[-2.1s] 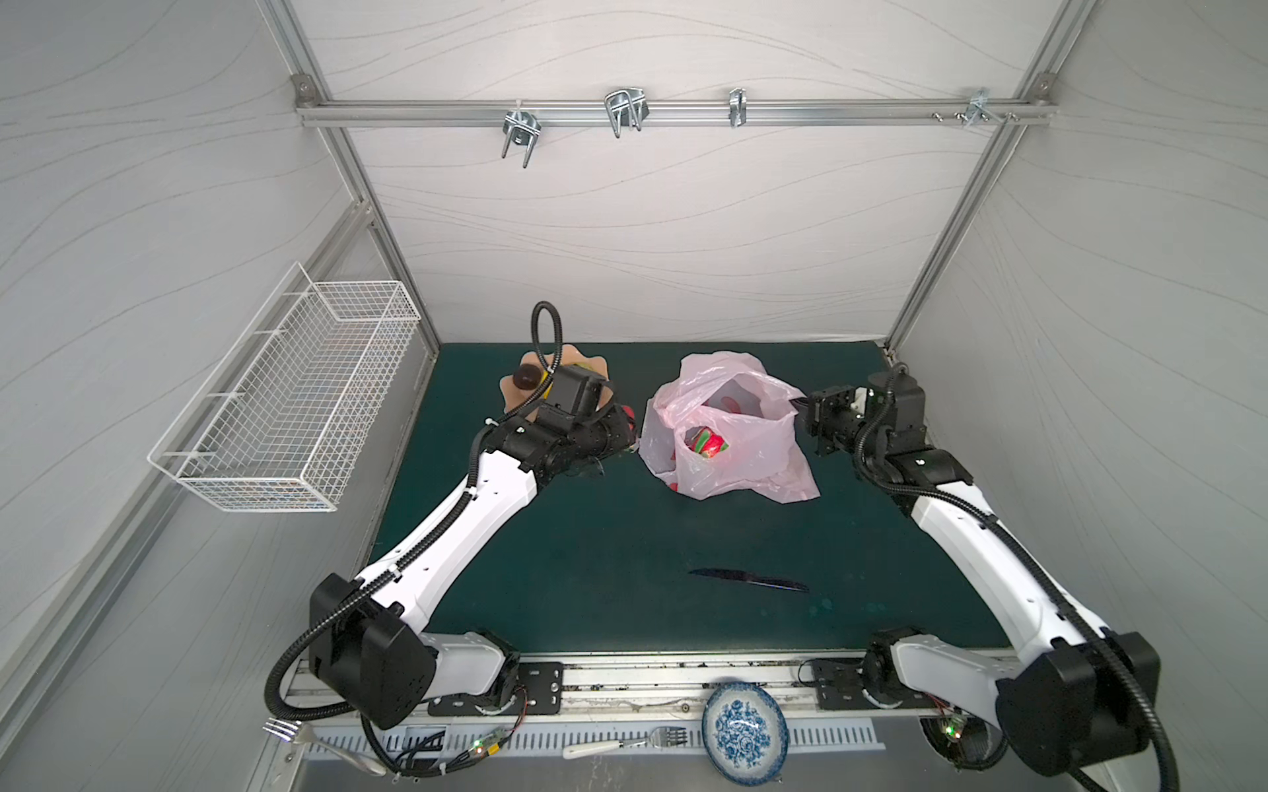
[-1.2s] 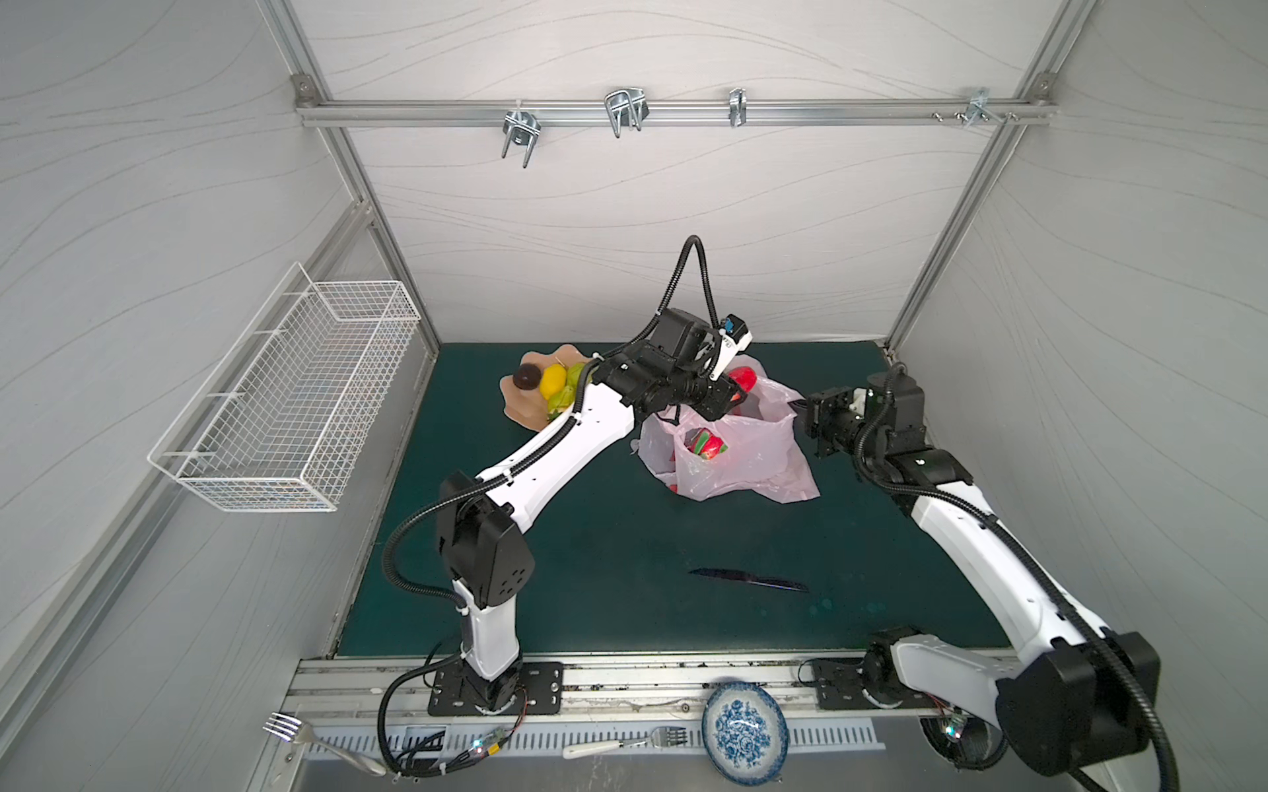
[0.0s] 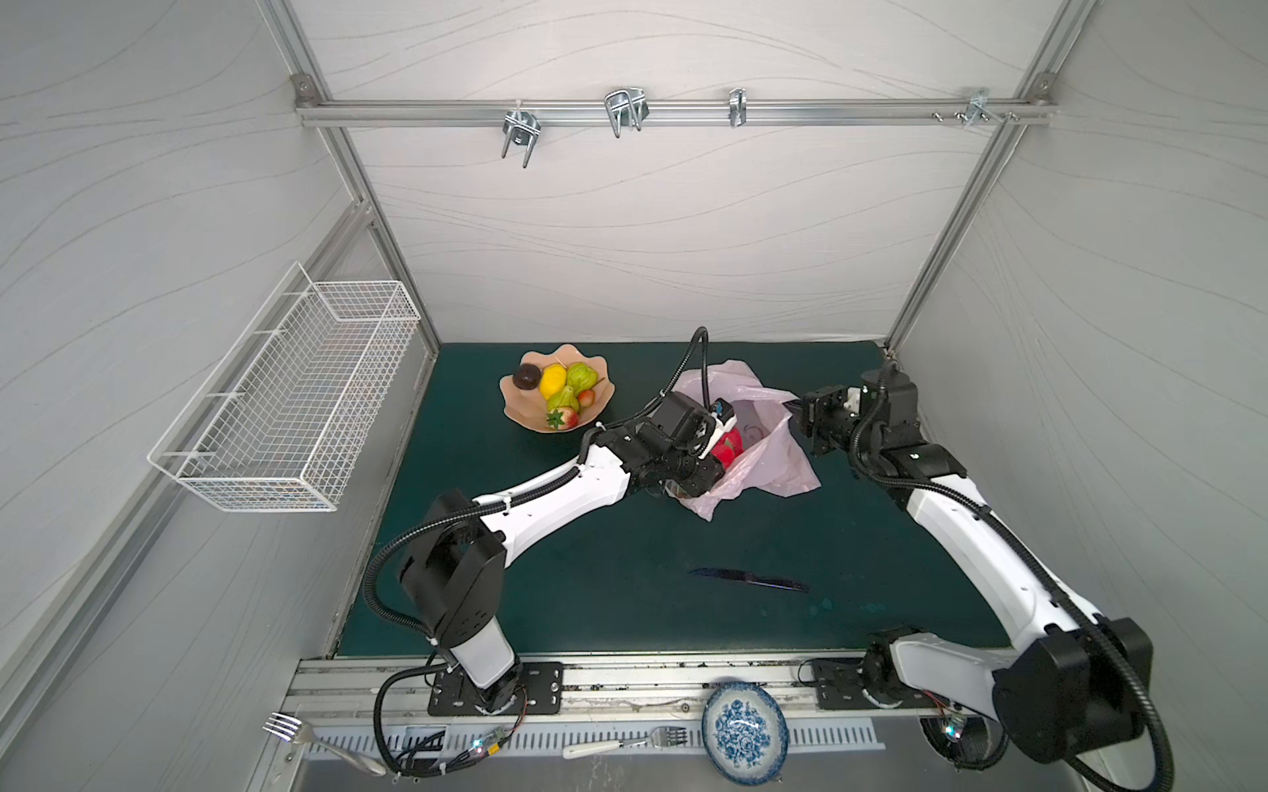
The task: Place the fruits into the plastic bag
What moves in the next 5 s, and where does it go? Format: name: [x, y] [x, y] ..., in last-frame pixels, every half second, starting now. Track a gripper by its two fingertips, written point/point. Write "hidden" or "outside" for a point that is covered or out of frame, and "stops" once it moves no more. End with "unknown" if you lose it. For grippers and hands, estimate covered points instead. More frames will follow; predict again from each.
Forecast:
robot's left gripper: [703, 457]/[720, 472] [711, 448]/[728, 459] [735, 453]/[764, 472] [687, 434]/[724, 446] [683, 447]/[715, 454] [654, 427]/[690, 428] [690, 451]/[722, 468] [718, 469]/[721, 471] [732, 470]/[732, 470] [741, 471]/[742, 471] [752, 475]/[753, 475]
robot's right gripper: [783, 402]/[783, 403] [775, 404]/[775, 405] [777, 404]/[777, 405] [776, 404]/[776, 406] [778, 402]/[778, 403] [778, 404]/[778, 406] [778, 405]/[778, 406] [779, 400]/[781, 412] [772, 405]/[803, 432] [751, 457]/[791, 460] [747, 448]/[783, 457]

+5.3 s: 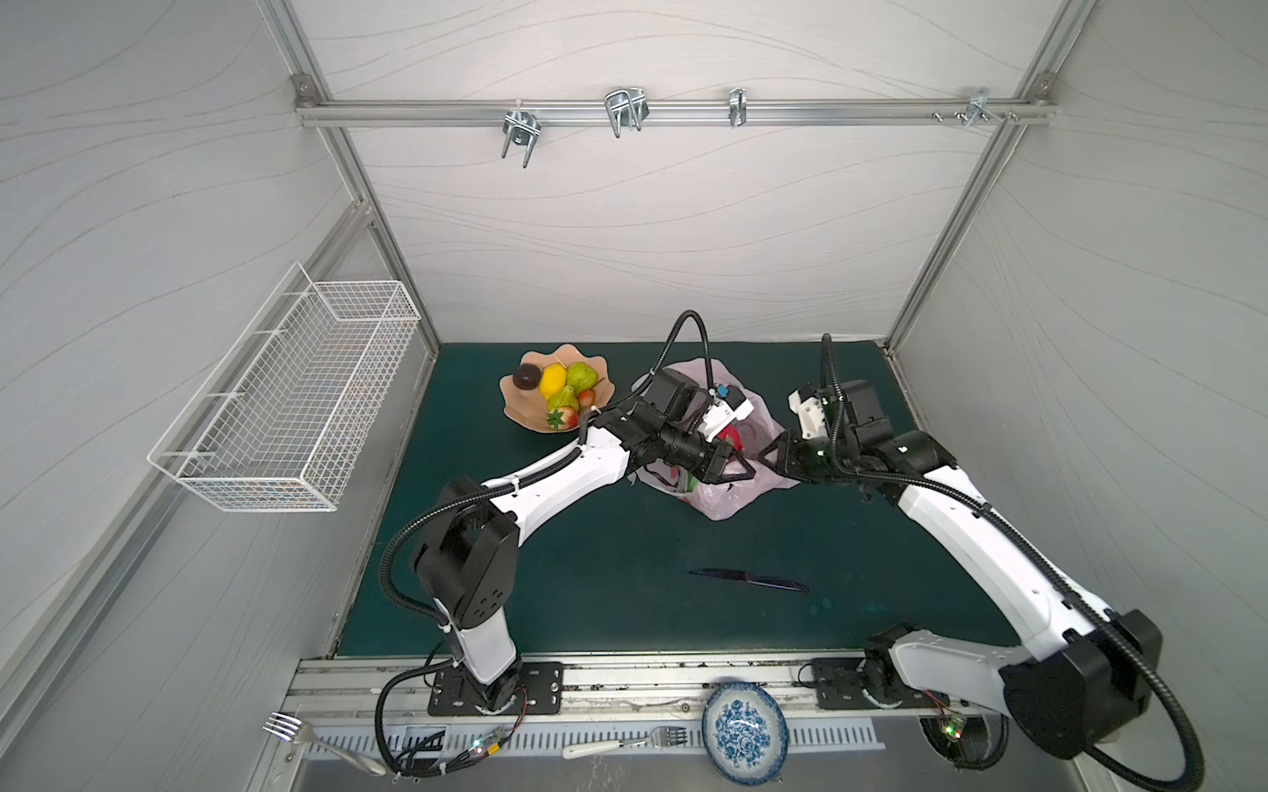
robot's left gripper: [750, 472]/[754, 475] [686, 421]/[710, 427] [628, 435]/[664, 437] [631, 440]/[668, 453] [654, 382]/[654, 382] [676, 359]/[677, 360] [642, 358]/[670, 360] [627, 377]/[658, 379] [549, 382]/[585, 371] [531, 390]/[566, 383] [543, 412]/[574, 407]
robot's right gripper: [759, 457]/[772, 461] [772, 459]/[773, 459] [773, 459]/[774, 459] [773, 458]/[774, 458] [775, 464]/[775, 465] [749, 468]/[750, 469] stops

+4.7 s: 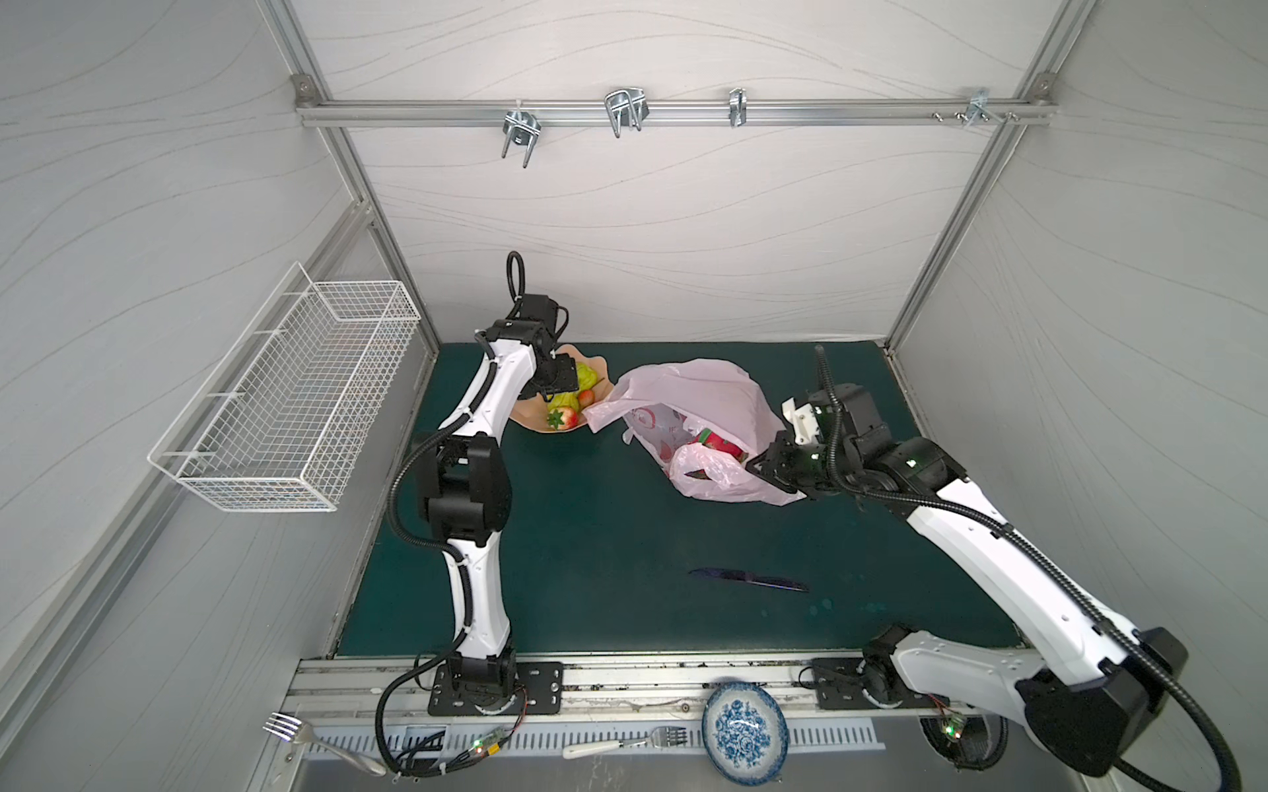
strawberry: [563, 418] [563, 418] hidden hidden hidden [632, 447] [658, 455] [669, 472] [676, 493] hidden hidden
robot's left gripper: [535, 392]/[569, 387] [546, 419]/[577, 414] [550, 424]/[573, 421] [543, 407]/[567, 403] [551, 402]/[575, 395] [614, 445]/[639, 450] [639, 450]/[662, 457] [662, 461]/[684, 464] [668, 494]/[691, 497] [689, 474]/[711, 478] [718, 465]/[740, 469]

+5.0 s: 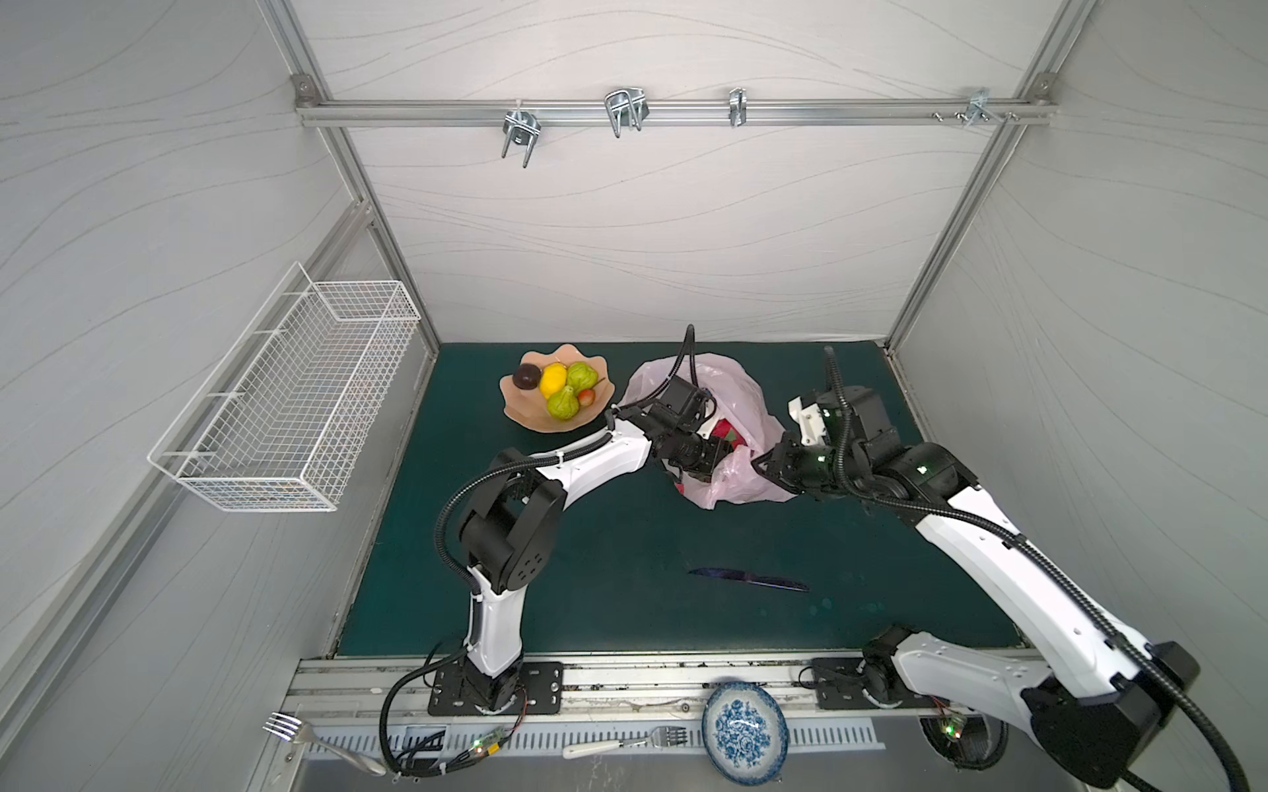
robot's left gripper: [718, 465]/[740, 469] [735, 472]/[760, 476] [717, 451]/[758, 456] [676, 456]/[716, 465] [611, 444]/[652, 451] [554, 414]/[595, 415] [540, 397]/[577, 396] [546, 390]/[578, 389] [553, 392]/[577, 391] [557, 389]/[565, 390] [546, 379]/[553, 379]

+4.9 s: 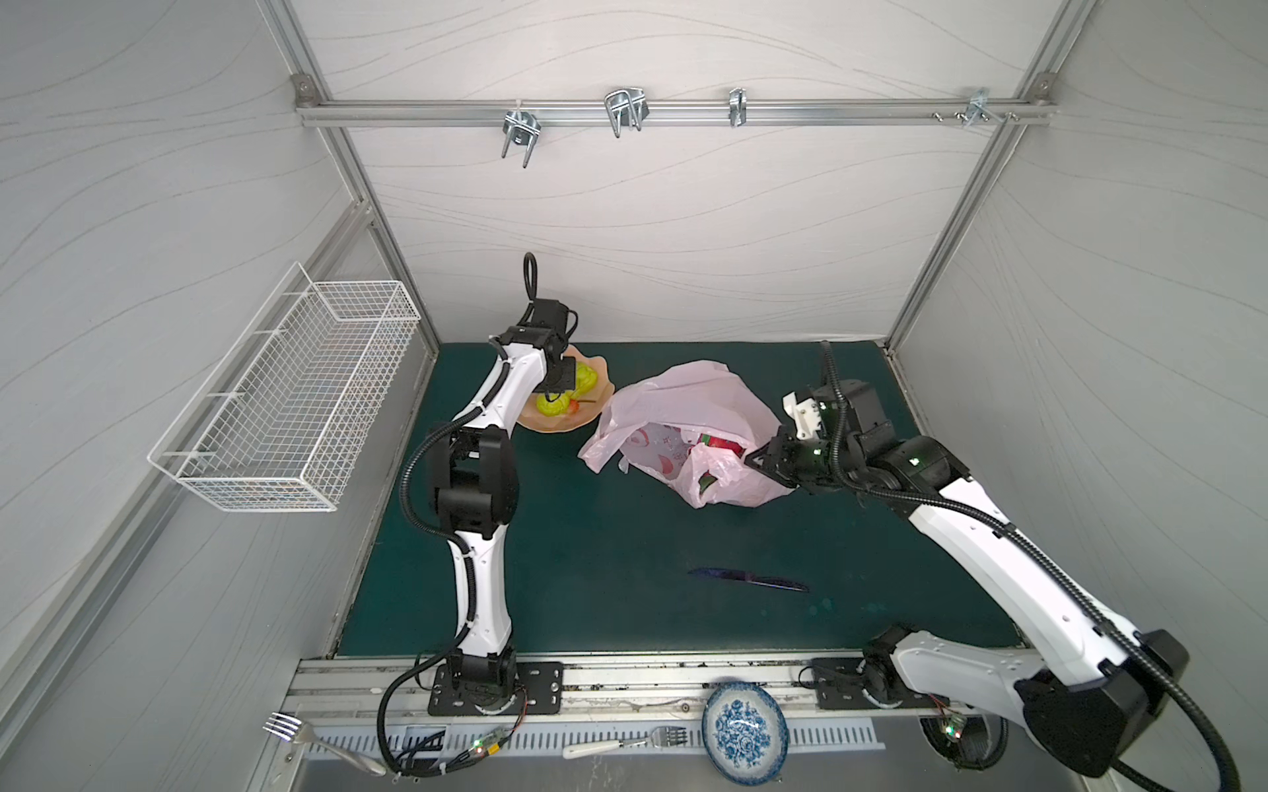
green pear: [553, 400] [586, 435] [620, 470] [646, 466] [672, 456] hidden [688, 519] [691, 499] hidden hidden hidden
robot's left gripper: [547, 384]/[554, 384] [544, 389]/[552, 387] [605, 461]/[612, 461] [629, 439]/[635, 437] [664, 444]/[669, 441] [682, 488]/[687, 488] [687, 507]/[693, 507] [694, 479]/[700, 479] [708, 443]/[714, 443] [738, 434]/[743, 433] [756, 446]/[766, 445]

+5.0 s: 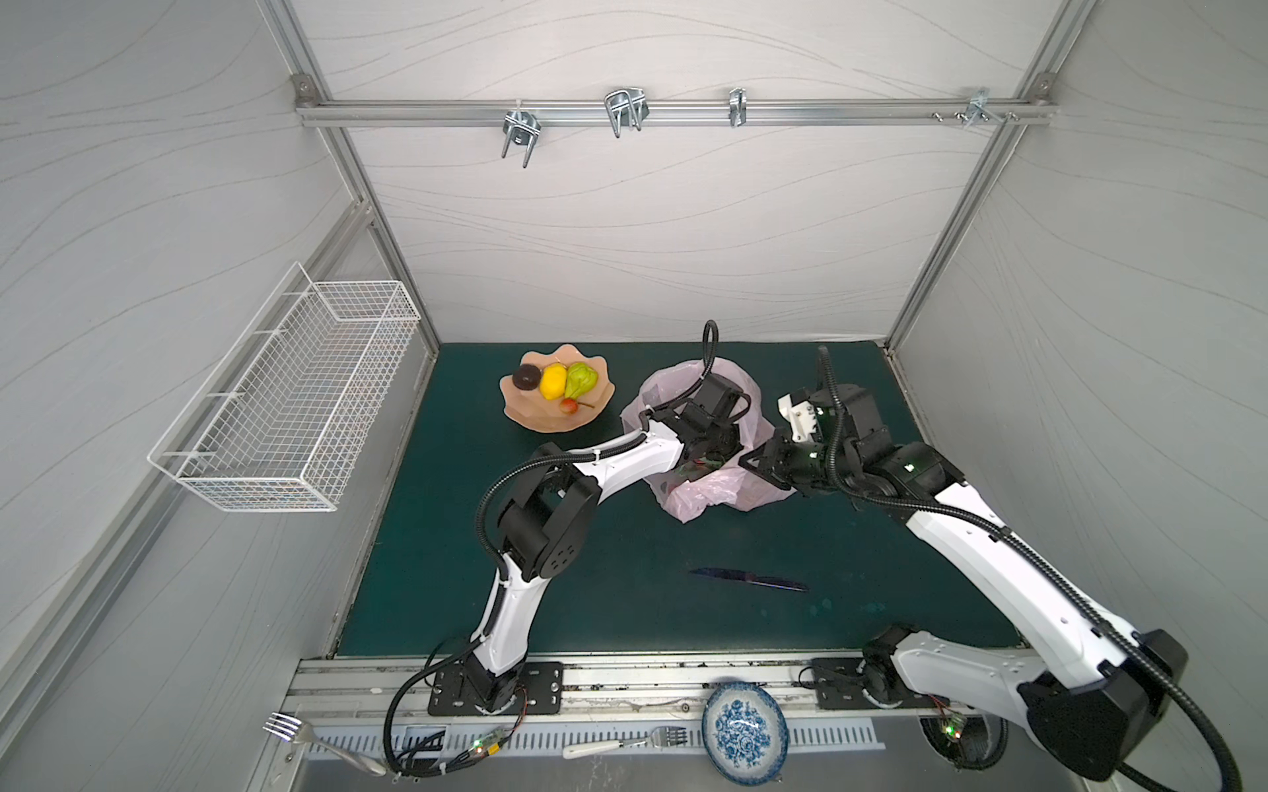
robot's left gripper: [758, 446]/[764, 445] [742, 438]/[771, 434] [721, 436]/[750, 435] [686, 457]/[715, 461] [656, 482]/[684, 491] [619, 473]/[646, 473] [562, 450]/[597, 440] [516, 428]/[566, 416] [517, 406]/[563, 397] [537, 409]/[572, 403] [550, 414]/[579, 408]
robot's right gripper: [739, 462]/[740, 463] [745, 460]/[746, 460] [749, 456]/[750, 457] [751, 452]/[752, 453] [751, 447]/[752, 448] stops

